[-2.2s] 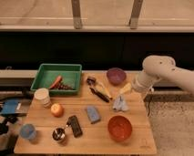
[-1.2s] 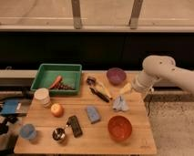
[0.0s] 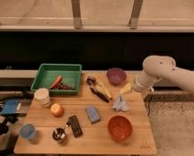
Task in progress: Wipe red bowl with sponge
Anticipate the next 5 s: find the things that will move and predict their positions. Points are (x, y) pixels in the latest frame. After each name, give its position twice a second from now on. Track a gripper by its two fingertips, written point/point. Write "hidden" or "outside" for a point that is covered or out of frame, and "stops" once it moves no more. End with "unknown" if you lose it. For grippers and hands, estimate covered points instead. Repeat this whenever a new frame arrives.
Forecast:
robot's right gripper: (122, 94)/(142, 97) (113, 89)/(132, 92) (93, 95)/(112, 91) (90, 97)/(110, 92) (86, 102)/(105, 96) (86, 111)/(105, 106) (87, 116)/(106, 111) (86, 113)/(105, 107) (84, 112)/(101, 106) (84, 114)/(101, 108) (88, 114)/(97, 110)

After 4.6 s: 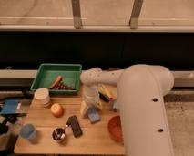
blue sponge: (93, 114) (93, 114) (95, 110) (104, 105) (115, 109) (124, 122) (123, 121) (117, 123) (119, 123) (121, 122) (122, 120)
robot's right gripper: (84, 114)/(101, 109) (89, 113)/(96, 111) (94, 107)/(95, 107) (101, 99)/(102, 99) (118, 105)/(119, 105) (124, 117)/(126, 117) (124, 117)/(125, 117) (117, 118)/(118, 118) (119, 119)/(120, 119) (122, 118)/(124, 118) (123, 117)/(124, 117)

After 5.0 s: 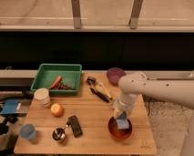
blue sponge: (122, 120) (116, 125) (123, 130) (120, 125) (118, 123) (119, 129) (123, 126) (121, 122) (118, 125) (122, 129) (127, 124)
robot's right gripper: (123, 117)/(124, 117) (117, 120)/(118, 120) (123, 125)/(125, 125) (123, 118)/(124, 118) (117, 118)/(119, 118) (119, 126)/(120, 125) (123, 121)/(124, 121) (122, 118)/(123, 118) (117, 120)/(118, 120) (121, 124)/(122, 124) (128, 119)/(129, 119)

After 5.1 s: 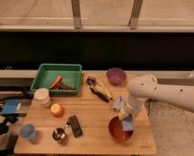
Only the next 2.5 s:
blue sponge: (127, 122) (123, 120) (123, 121) (123, 121) (123, 121) (120, 128)
robot's right gripper: (128, 118)/(129, 118) (123, 116)/(124, 116) (121, 123)/(122, 123) (129, 124)/(130, 124) (124, 116)/(125, 116) (119, 121)/(120, 121)

